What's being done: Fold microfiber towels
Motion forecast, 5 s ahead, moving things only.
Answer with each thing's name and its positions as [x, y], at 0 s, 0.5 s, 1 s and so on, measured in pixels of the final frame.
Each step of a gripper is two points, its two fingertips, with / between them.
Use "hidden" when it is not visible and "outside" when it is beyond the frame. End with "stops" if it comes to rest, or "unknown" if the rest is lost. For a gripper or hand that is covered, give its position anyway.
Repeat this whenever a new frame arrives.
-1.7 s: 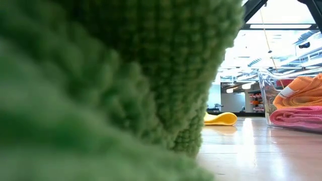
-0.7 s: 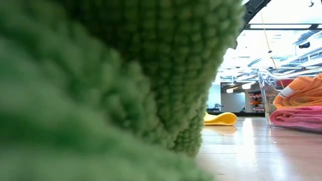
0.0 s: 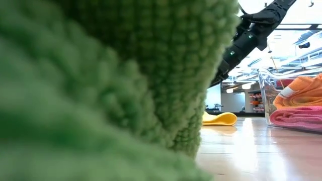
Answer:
robot's left gripper: [163, 109]/[165, 113] [164, 109]/[165, 110] [165, 99]/[165, 99] [157, 101]/[158, 101] [159, 99]/[161, 102] [159, 102]/[155, 105] [156, 100]/[154, 103] [157, 92]/[156, 94] [148, 97]/[147, 99] [148, 98]/[148, 99] [150, 99]/[151, 99]
robot's right gripper: [194, 90]/[195, 91] [194, 91]/[196, 91] [195, 91]/[196, 92] [194, 90]/[195, 91] [196, 91]/[196, 92] [197, 90]/[195, 90] [197, 93]/[200, 93] [196, 100]/[204, 102] [191, 112]/[200, 114] [191, 114]/[196, 115] [190, 113]/[190, 113]

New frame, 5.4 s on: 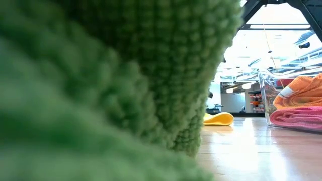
yellow microfiber towel: [204, 119] [204, 118] [204, 118] [204, 117] [203, 115] [203, 113] [202, 111] [202, 110] [202, 110] [195, 107] hidden
robot's left gripper: [152, 103]/[156, 102] [152, 108]/[156, 109] [153, 110]/[156, 111] [150, 112]/[153, 113] [151, 107]/[154, 108] [153, 106]/[155, 107] [154, 106]/[156, 107] [154, 107]/[155, 108] [155, 106]/[155, 106] [152, 78]/[152, 78] [150, 50]/[150, 50]
robot's right gripper: [189, 111]/[189, 111] [189, 111]/[189, 111] [187, 111]/[187, 111] [186, 107]/[186, 107] [185, 99]/[185, 99] [181, 87]/[181, 87] [181, 83]/[181, 83] [180, 83]/[180, 82] [180, 83]/[180, 83] [183, 66]/[183, 66] [178, 51]/[178, 51]

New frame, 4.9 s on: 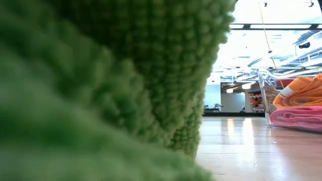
robot's left gripper: [150, 53]/[150, 53] [145, 75]/[145, 75] [136, 89]/[136, 89] [134, 87]/[133, 87] [137, 92]/[137, 92] [134, 103]/[134, 103] [135, 107]/[135, 107] [134, 110]/[134, 110] [131, 111]/[132, 113] [137, 95]/[138, 96] [143, 97]/[145, 97]
robot's right gripper: [177, 54]/[178, 54] [183, 77]/[183, 76] [191, 90]/[191, 90] [193, 91]/[193, 91] [188, 94]/[188, 93] [180, 91]/[180, 91] [177, 93]/[177, 93] [179, 103]/[178, 102] [181, 98]/[181, 95] [169, 88]/[168, 90] [172, 87]/[170, 89]

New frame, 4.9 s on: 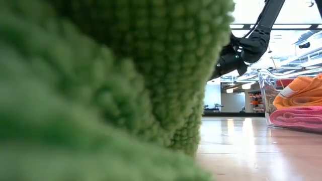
robot's left gripper: [146, 94]/[148, 95] [146, 104]/[147, 105] [144, 118]/[145, 119] [143, 119]/[145, 120] stops
robot's right gripper: [171, 84]/[170, 86] [169, 101]/[168, 102] [171, 106]/[170, 106] [172, 107]/[171, 108] [176, 117]/[175, 116] [172, 117]/[173, 116] [172, 105]/[173, 104] [170, 95]/[171, 95] [154, 114]/[155, 114] [172, 121]/[172, 120] [188, 107]/[187, 107]

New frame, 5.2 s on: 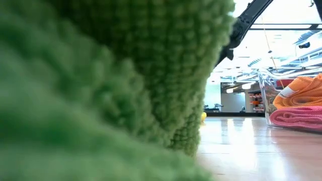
robot's left gripper: [142, 120]/[143, 121] [142, 121]/[143, 121] [142, 121]/[143, 121] [142, 121]/[143, 121] [142, 121]/[144, 121] [142, 103]/[143, 103] [144, 96]/[145, 96] [143, 98]/[144, 98] [142, 99]/[142, 100] [141, 101]/[141, 101] [138, 104]/[139, 104]
robot's right gripper: [174, 96]/[174, 97] [172, 117]/[173, 116] [190, 107]/[191, 105] [178, 98]/[177, 98] [187, 106]/[184, 102] [177, 101]/[181, 100] [172, 106]/[176, 106] [186, 119]/[187, 117] [185, 107]/[182, 104] [154, 98]/[159, 100] [159, 120]/[161, 119]

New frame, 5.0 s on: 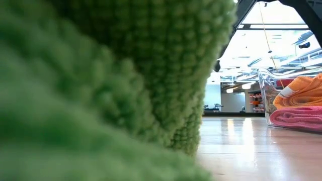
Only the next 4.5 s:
yellow microfiber towel: [185, 114] [185, 114] [185, 114] hidden hidden hidden [192, 112] [195, 112] [195, 111] [194, 107]
robot's left gripper: [138, 104]/[139, 104] [138, 103]/[139, 104] [142, 101]/[142, 101] [139, 103]/[140, 104] [139, 104]/[139, 104] [139, 104]/[139, 104] [139, 104]/[139, 104] [150, 98]/[150, 98] [157, 117]/[157, 117] [158, 120]/[157, 120]
robot's right gripper: [159, 120]/[161, 119] [174, 113]/[171, 113] [164, 110]/[163, 105] [169, 118]/[168, 112] [173, 122]/[172, 116] [176, 124]/[175, 121] [174, 121]/[173, 121] [178, 114]/[178, 114] [177, 113]/[177, 113] [173, 91]/[173, 92]

